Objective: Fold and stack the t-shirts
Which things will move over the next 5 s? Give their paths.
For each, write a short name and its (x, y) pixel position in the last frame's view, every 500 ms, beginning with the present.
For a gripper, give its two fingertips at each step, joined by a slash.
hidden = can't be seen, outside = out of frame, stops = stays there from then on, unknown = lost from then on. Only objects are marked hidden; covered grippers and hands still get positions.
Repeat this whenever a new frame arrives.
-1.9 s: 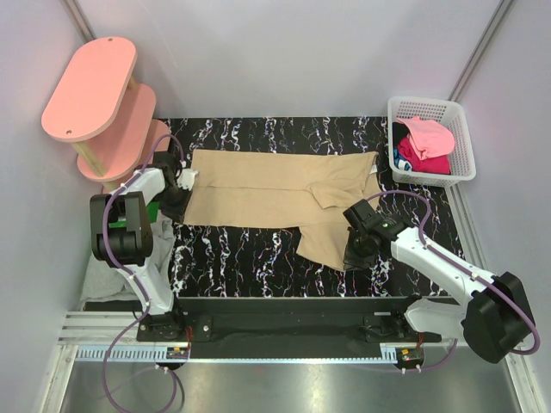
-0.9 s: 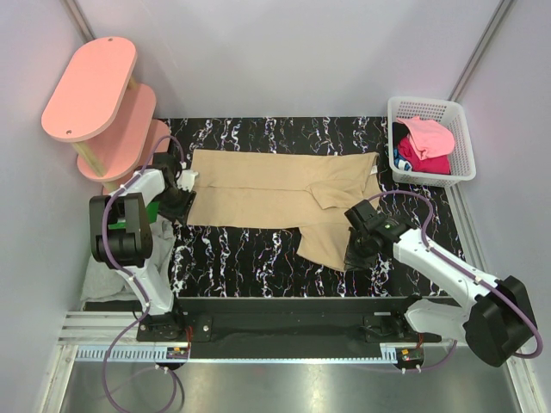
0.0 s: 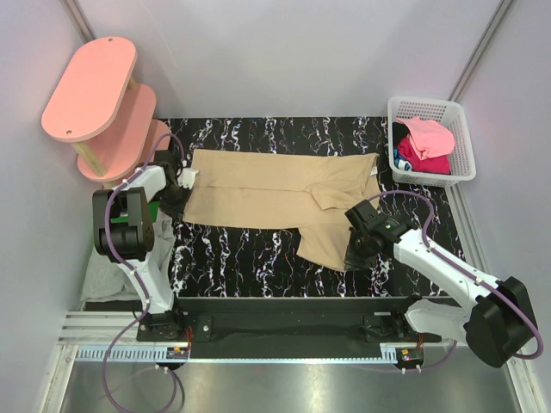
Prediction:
tan t-shirt: (291, 197) (289, 209) (288, 217) (286, 213) (285, 207) (284, 203) stops
robot's left gripper: (181, 221)/(181, 221) (177, 222)/(177, 222) (178, 238)/(178, 238) (181, 214)/(181, 214) (180, 214)/(180, 215) (179, 208)/(179, 208) (177, 197)/(177, 197) (180, 189)/(184, 191) (171, 181)/(193, 195) (186, 201)/(205, 215) (185, 199)/(205, 213)
robot's right gripper: (347, 268)/(347, 268) (351, 267)/(351, 267) (356, 274)/(356, 274) (350, 239)/(350, 239) (355, 206)/(355, 206) (351, 195)/(351, 195) (353, 184)/(353, 184) (357, 182)/(357, 182) (351, 176)/(351, 176) (341, 161)/(359, 171) (317, 193)/(336, 198)

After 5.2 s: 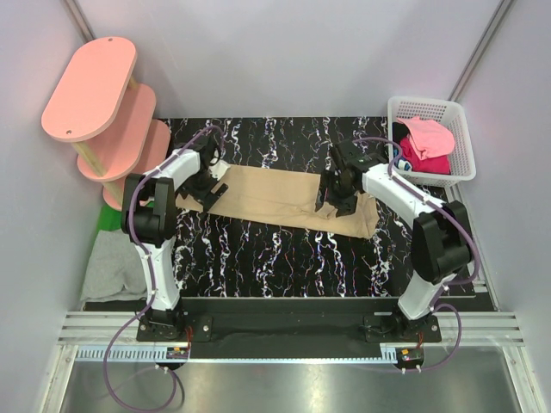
robot's left gripper: (185, 199)/(205, 212) (184, 195)/(204, 209) (184, 195)/(204, 209) (184, 195)/(204, 209) (183, 195)/(203, 209) (183, 198)/(202, 211) (183, 197)/(202, 211) (183, 197)/(202, 211) (182, 197)/(202, 211) (193, 169)/(213, 183) (196, 182)/(215, 195)
robot's right gripper: (317, 209)/(336, 215) (318, 213)/(326, 215) (317, 211)/(328, 214) (320, 211)/(330, 213) (324, 216)/(333, 218) (327, 211)/(327, 211) (318, 191)/(318, 191) (308, 188)/(318, 191) (321, 157)/(342, 164) (334, 196)/(353, 204) (334, 208)/(351, 215)

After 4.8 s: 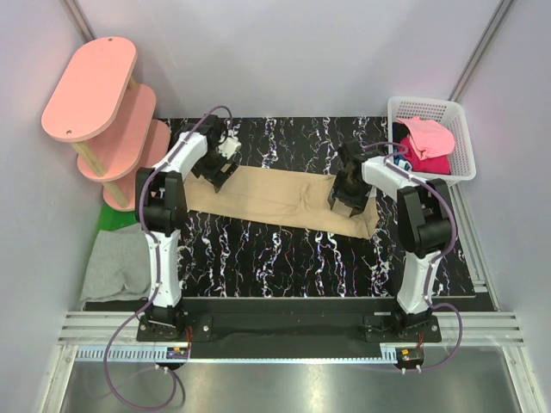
tan t-shirt: (282, 200) (278, 203) (276, 207) (281, 211) (287, 216) (291, 219) (291, 219) (291, 217) (292, 213) (294, 208) (295, 206)
robot's left gripper: (199, 177)/(218, 191) (189, 191)/(207, 203) (206, 217)/(222, 232) (222, 234)/(238, 248) (254, 264)/(267, 274) (259, 185)/(273, 195) (262, 221)/(274, 239) (265, 222)/(277, 239) (275, 213)/(288, 228) (247, 169)/(266, 182) (164, 166)/(196, 180)
robot's right gripper: (333, 208)/(350, 215) (336, 202)/(352, 209) (340, 183)/(355, 190) (331, 157)/(343, 164) (326, 145)/(335, 154) (334, 124)/(343, 133) (321, 154)/(332, 159) (321, 170)/(330, 174) (322, 154)/(330, 160) (319, 142)/(332, 150) (248, 227)/(272, 210)

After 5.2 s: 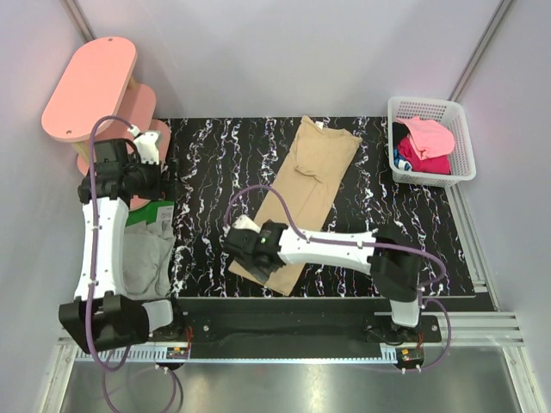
tan t-shirt: (295, 206) (295, 206) (295, 206) (295, 206) (295, 207) (295, 207) (295, 208) (288, 220) (285, 223) (289, 216) (290, 214)
robot's right gripper: (268, 270)/(288, 248) (257, 290)/(275, 267) (253, 298)/(267, 278) (253, 288)/(266, 272) (253, 283)/(265, 270) (255, 279)/(259, 275) (257, 276)/(257, 276) (237, 291)/(237, 291) (264, 246)/(264, 246) (272, 227)/(272, 227) (279, 215)/(288, 211)

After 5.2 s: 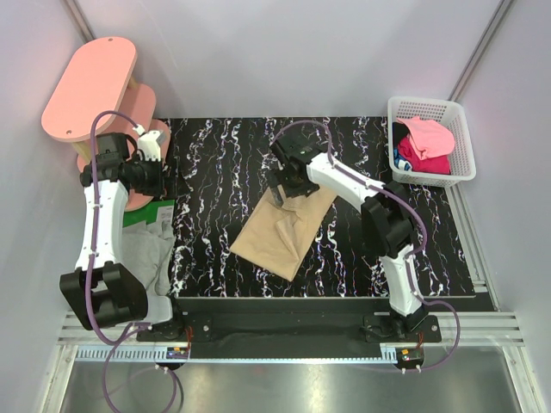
tan t-shirt: (290, 213) (290, 213) (290, 213) (290, 213) (290, 213) (290, 213) (281, 223) (272, 231) (272, 227) (277, 219) (285, 209)
robot's right gripper: (282, 204)/(305, 196) (271, 205)/(295, 199) (261, 271)/(276, 251) (265, 276)/(276, 258) (259, 272)/(267, 259) (262, 263)/(265, 258) (258, 265)/(258, 265) (228, 275)/(228, 275) (258, 221)/(258, 221) (277, 198)/(277, 198) (296, 193)/(296, 193)

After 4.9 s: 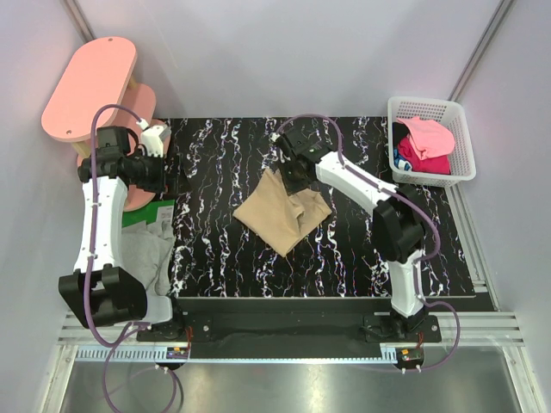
robot's left gripper: (167, 184)/(192, 188) (167, 189)/(192, 194) (191, 195)/(214, 204) (206, 199)/(227, 208) (215, 205)/(236, 213) (228, 226)/(250, 226) (241, 212)/(262, 208) (254, 213)/(272, 208) (259, 215)/(261, 214) (221, 213)/(246, 212) (221, 227)/(246, 224)
robot's right gripper: (290, 193)/(290, 193) (305, 180)/(326, 177) (286, 174)/(305, 177) (297, 200)/(311, 213) (297, 186)/(308, 202) (301, 187)/(311, 202) (301, 186)/(311, 201) (298, 191)/(308, 205) (293, 195)/(303, 208) (293, 198)/(303, 211) (294, 201)/(304, 213)

